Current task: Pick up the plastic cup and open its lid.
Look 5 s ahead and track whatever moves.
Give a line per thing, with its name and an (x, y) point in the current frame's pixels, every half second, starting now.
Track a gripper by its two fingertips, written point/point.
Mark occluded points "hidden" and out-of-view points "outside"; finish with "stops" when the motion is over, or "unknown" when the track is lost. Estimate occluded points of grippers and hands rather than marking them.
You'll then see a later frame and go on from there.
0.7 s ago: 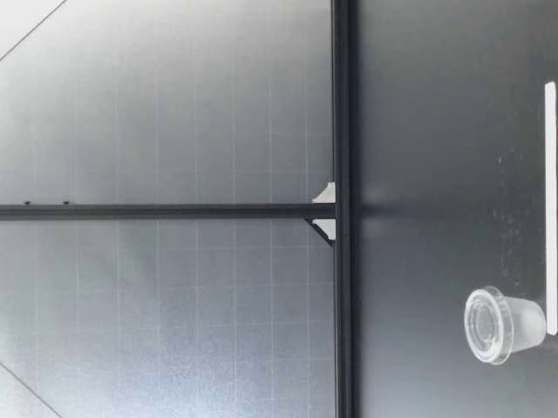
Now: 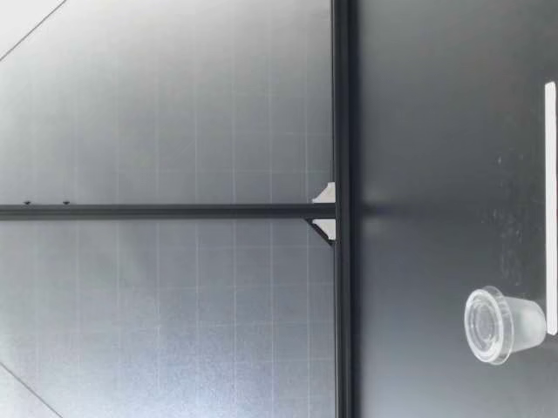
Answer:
clear plastic cup with lid: (503, 325) (503, 325) (503, 325) (503, 325) (504, 324) (502, 323) (501, 320) (507, 316) (506, 315) (462, 300) (356, 263)
robot's left gripper: outside outside outside (435, 372)/(481, 399) (458, 367)/(507, 394) (472, 353)/(522, 377) (474, 349)/(525, 372) (476, 328)/(527, 348) (479, 323)/(528, 340) (487, 325)/(517, 335) (340, 271)/(355, 276)
robot's right gripper: outside (172, 167)/(172, 167) (292, 250)/(292, 250) (363, 281)/(363, 281) (393, 300)/(393, 300) (423, 299)/(423, 299) (458, 287)/(458, 287) (472, 290)/(472, 290) (474, 291)/(474, 291) (469, 271)/(469, 271) (189, 149)/(188, 149)

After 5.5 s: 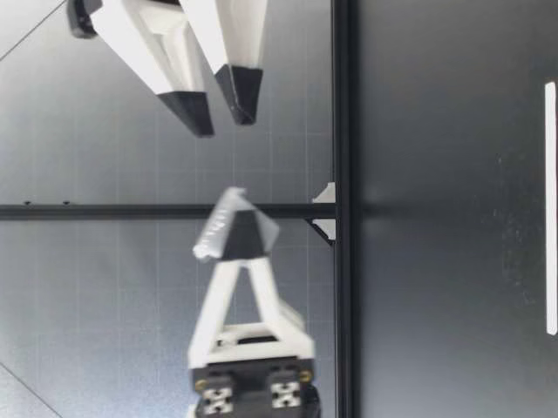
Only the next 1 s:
clear plastic cup with lid: (234, 227) (202, 233) (201, 233)
robot's left gripper: (232, 240)/(230, 243) (199, 243)/(191, 248) (198, 243)/(190, 248)
robot's right gripper: (225, 96)/(161, 124) (209, 141)/(119, 143) (207, 174)/(118, 173)

